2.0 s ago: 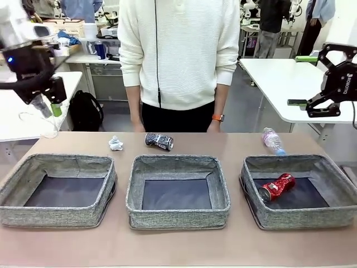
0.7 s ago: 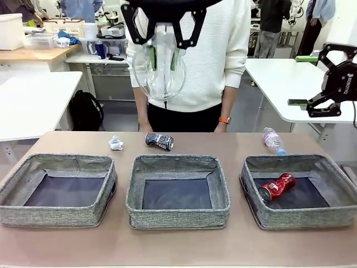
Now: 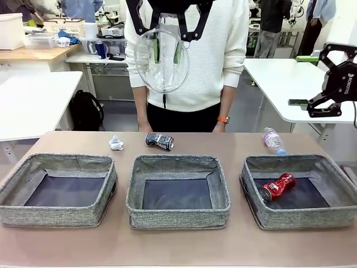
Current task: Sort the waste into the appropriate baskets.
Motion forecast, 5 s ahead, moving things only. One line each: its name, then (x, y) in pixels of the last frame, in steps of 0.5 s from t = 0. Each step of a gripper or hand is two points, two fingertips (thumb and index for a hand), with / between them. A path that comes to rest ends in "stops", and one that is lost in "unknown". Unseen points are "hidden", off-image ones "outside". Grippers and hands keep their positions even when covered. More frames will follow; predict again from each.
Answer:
clear plastic cup: (162, 58) (162, 59) (162, 59) (162, 59) (162, 59) (171, 64) (176, 99) (156, 167) (162, 178) (170, 179) (180, 185)
hand on the left: (150, 137)/(146, 144) (150, 137)/(146, 144) (164, 132)/(158, 141) (178, 127)/(171, 138) (187, 128)/(176, 141) (188, 129)/(176, 142) (186, 129)/(174, 142) stops
robot's left gripper: (177, 66)/(160, 65) (177, 66)/(160, 65) (177, 66)/(160, 65) (177, 66)/(160, 65) (177, 66)/(160, 65) (178, 66)/(161, 65) (191, 92)/(176, 93) (163, 169)/(151, 170) (173, 171)/(162, 173) (179, 166)/(161, 170) (186, 162)/(157, 169)

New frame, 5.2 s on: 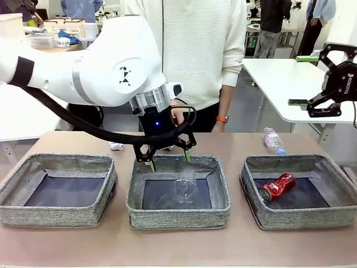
clear plastic cup: (186, 185) (196, 187) (195, 186) (199, 186) (201, 187) stops
hand on the left: (184, 128)/(173, 141) (172, 119)/(165, 131) (139, 136)/(134, 143) (136, 136)/(132, 143) (138, 136)/(134, 143) (144, 135)/(139, 143) (146, 135)/(141, 143) stops
hand on the right: (211, 137)/(215, 143) (208, 136)/(211, 143) (199, 135)/(203, 142) (198, 135)/(202, 142) (200, 136)/(204, 143) (203, 136)/(208, 143) (214, 127)/(222, 135) (231, 112)/(242, 122) (238, 113)/(258, 122) (240, 114)/(263, 124) (240, 114)/(263, 123)
robot's left gripper: (188, 160)/(156, 169) (181, 147)/(147, 157) (103, 66)/(83, 98) (49, 58)/(42, 96) (59, 54)/(51, 91) stops
robot's right gripper: (289, 100)/(296, 61) (289, 100)/(296, 61) (289, 100)/(296, 61) (289, 100)/(296, 61) (289, 100)/(296, 61) (289, 100)/(296, 61) (289, 100)/(296, 61) (289, 100)/(296, 61) (289, 100)/(296, 61) (289, 107)/(289, 72) (306, 119)/(284, 104)

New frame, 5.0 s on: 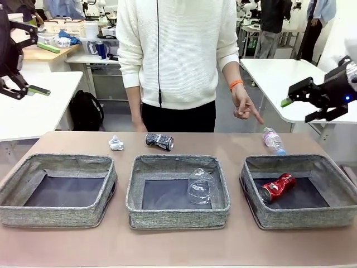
plastic bottle with blue cap: (273, 141) (273, 141) (273, 141) (273, 141) (273, 141) (273, 141) (273, 141) (273, 141) (274, 141) (274, 141) (278, 127)
hand on the right: (240, 114)/(263, 123) (241, 115)/(264, 125) (241, 114)/(264, 124) (241, 114)/(264, 124) (242, 114)/(263, 124) (241, 115)/(262, 125) (241, 116)/(262, 126) (240, 116)/(261, 127) (240, 116)/(261, 127) (239, 116)/(261, 127) (223, 125)/(236, 134)
robot's right gripper: (306, 119)/(284, 104) (337, 117)/(307, 109) (318, 130)/(291, 127) (305, 130)/(283, 130) (292, 138)/(273, 136) (285, 142)/(266, 140) (283, 145)/(265, 143) (279, 143)/(267, 142) (278, 145)/(269, 144) (275, 143)/(272, 143) (285, 129)/(281, 128)

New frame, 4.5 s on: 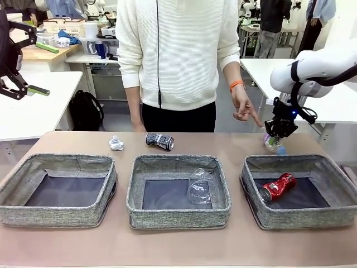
plastic bottle with blue cap: (274, 141) (278, 127) (283, 114) (265, 102) (246, 90) (218, 58) (201, 43) (194, 41) (189, 42) stops
hand on the left: (146, 135)/(141, 143) (142, 135)/(138, 143) (138, 136)/(134, 144) (136, 136)/(132, 144) (133, 137)/(129, 144) (137, 137)/(132, 144) (146, 137)/(142, 144) (149, 137)/(145, 144) stops
hand on the right: (239, 116)/(261, 127) (223, 125)/(236, 134) (206, 134)/(210, 141) (205, 135)/(209, 142) (203, 135)/(208, 142) (204, 136)/(208, 143) (210, 138)/(214, 144) (213, 138)/(217, 145) (214, 139)/(218, 146) (214, 139)/(218, 145) (208, 131)/(210, 140)
robot's right gripper: (275, 143)/(272, 143) (285, 129)/(281, 128) (285, 114)/(280, 111) (284, 123)/(279, 121) (255, 104)/(249, 101) (218, 65)/(210, 64) (205, 48)/(196, 47) (194, 48)/(185, 47) stops

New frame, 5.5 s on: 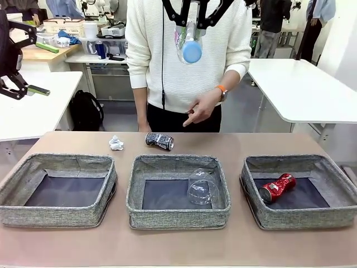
plastic bottle with blue cap: (189, 42) (189, 42) (189, 42) (185, 104) (178, 169) (181, 168) (172, 180) (165, 190) stops
hand on the left: (151, 136)/(147, 143) (151, 136)/(147, 143) (151, 136)/(147, 143) (151, 136)/(147, 143) (151, 136)/(147, 143) (151, 136)/(147, 143) (152, 136)/(147, 143) (152, 136)/(148, 143) (147, 136)/(143, 143) (138, 136)/(133, 143) (137, 136)/(132, 143)
hand on the right: (189, 111)/(184, 126) (179, 114)/(184, 132) (175, 116)/(184, 134) (175, 116)/(184, 134) (175, 116)/(184, 134) outside outside outside outside (205, 135)/(209, 142) (204, 135)/(208, 142)
robot's right gripper: (193, 49)/(184, 48) (193, 49)/(184, 48) (192, 50)/(183, 49) (187, 108)/(179, 108) (182, 173)/(176, 173) (185, 173)/(179, 173) (192, 164)/(166, 165) (194, 164)/(165, 165) (195, 160)/(164, 158) (219, 117)/(193, 90) (278, 94)/(280, 49)

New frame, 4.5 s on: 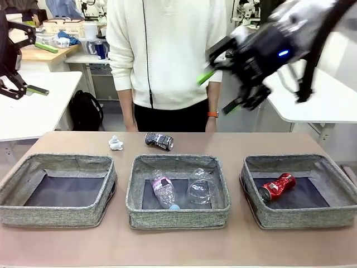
hand on the left: (138, 136)/(133, 143) (137, 136)/(132, 143) (136, 136)/(132, 143) (142, 135)/(138, 143) (148, 134)/(143, 142) (150, 131)/(144, 138) (140, 114)/(129, 121) (139, 116)/(123, 123) (139, 116)/(121, 123) (141, 116)/(123, 124) (141, 116)/(124, 124)
robot's left gripper: (58, 54)/(50, 91) (58, 54)/(50, 91) (58, 54)/(50, 91) (58, 54)/(50, 91) (58, 54)/(50, 91) (58, 54)/(50, 91) (58, 54)/(50, 91) (58, 54)/(50, 91) (71, 66)/(57, 95) (103, 124)/(81, 123) (104, 125)/(82, 123)
robot's right gripper: (219, 117)/(193, 90) (278, 94)/(280, 49) (289, 113)/(288, 73) (292, 108)/(292, 68) stops

